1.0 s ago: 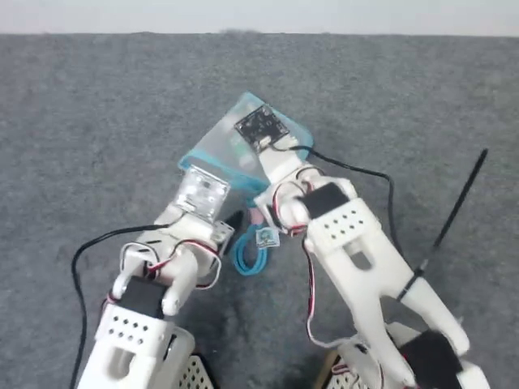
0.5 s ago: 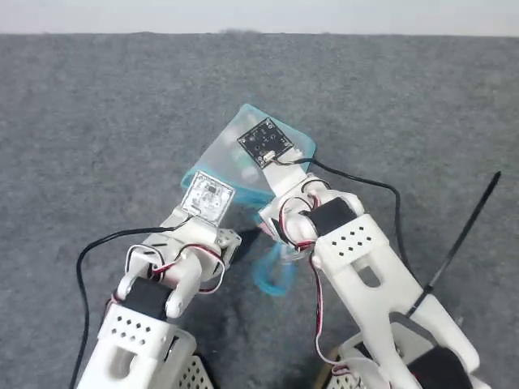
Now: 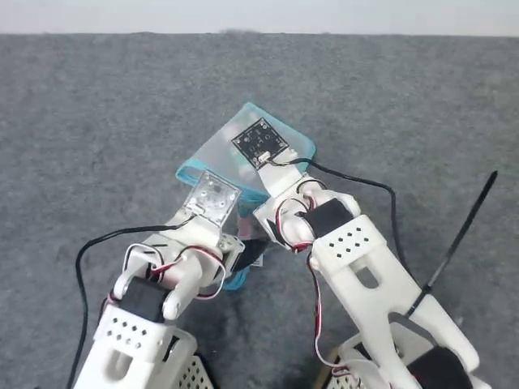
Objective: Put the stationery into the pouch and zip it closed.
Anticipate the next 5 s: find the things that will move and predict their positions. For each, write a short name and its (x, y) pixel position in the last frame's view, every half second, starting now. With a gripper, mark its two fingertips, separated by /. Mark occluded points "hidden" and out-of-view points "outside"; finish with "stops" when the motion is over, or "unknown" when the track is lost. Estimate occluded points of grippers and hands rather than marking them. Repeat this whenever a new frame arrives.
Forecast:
blue-trimmed mesh zipper pouch: (247, 157) (250, 159) (253, 161) (260, 160) (255, 170) (271, 171) (275, 169) (278, 169) (284, 170) (290, 171) (294, 172)
green and white glue stick: (241, 158) (241, 157) (242, 155) (251, 156) (242, 163) (257, 166) (262, 167) (265, 168) (271, 170) (276, 173) (280, 173)
pink eraser: hidden hidden (249, 138) (256, 137) (252, 143) (261, 144) (264, 143) (266, 145) (270, 146) (273, 148) (275, 149)
green pen: hidden hidden hidden (271, 151) (263, 159) (275, 159) (279, 157) (281, 158) (285, 158) (289, 159) (293, 159)
white pen: (264, 146) (268, 145) (272, 145) (281, 142) (276, 151) (286, 149) (289, 148) (291, 148) (294, 148) (297, 148) (299, 148)
light blue pen: hidden hidden hidden hidden (268, 160) (281, 157) (285, 156) (287, 156) (291, 156) (295, 157) (298, 157)
left gripper: (223, 223)/(269, 241) (213, 215)/(243, 226) (203, 207)/(217, 211) (190, 202)/(197, 203) (180, 199)/(186, 199) (216, 210)/(222, 212) (224, 212)/(230, 214) (229, 214)/(234, 217) (237, 218)/(242, 221) (245, 223)/(251, 226) (248, 224)/(253, 227)
right gripper: (261, 191)/(266, 188) (264, 194)/(269, 190) (267, 196)/(271, 193) (279, 194)/(284, 191) (328, 147)/(348, 138) (307, 172)/(332, 147) (289, 218)/(310, 195) (283, 238)/(301, 215) (282, 239)/(299, 214) (281, 241)/(297, 213) (287, 240)/(303, 209)

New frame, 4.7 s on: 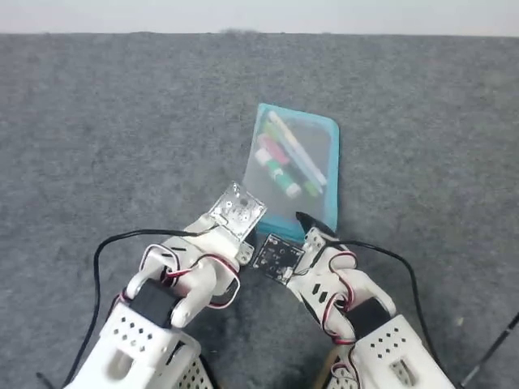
blue-trimmed mesh zipper pouch: (292, 172) (295, 172) (300, 169) (302, 165) (302, 165) (305, 176) (307, 184) stops
green and white glue stick: (278, 173) (282, 173) (286, 171) (290, 168) (290, 167) (291, 179) (292, 187) stops
pink eraser: (274, 149) (275, 150) (278, 148) (281, 146) (281, 145) (282, 154) (283, 160) stops
green pen: (291, 159) (293, 159) (297, 157) (300, 154) (300, 154) (301, 161) (302, 167) stops
light blue pen: (297, 157) (299, 156) (302, 153) (303, 150) (303, 149) (305, 157) (307, 162) stops
left gripper: (248, 224)/(254, 228) (248, 224)/(253, 227) (248, 224)/(253, 227) (244, 222)/(250, 225) (234, 218)/(240, 221) (233, 223)/(255, 230) (191, 201)/(233, 206) (145, 177)/(193, 177) (141, 201)/(187, 200) (142, 237)/(187, 236) (144, 243)/(189, 242)
right gripper: (281, 241)/(296, 212) (291, 239)/(308, 207) (304, 231)/(316, 206) (316, 225)/(323, 208) (327, 225)/(335, 209) (332, 235)/(341, 220) (337, 243)/(347, 228) (350, 248)/(359, 234) (366, 253)/(374, 244) (376, 249)/(389, 246) (375, 242)/(390, 238)

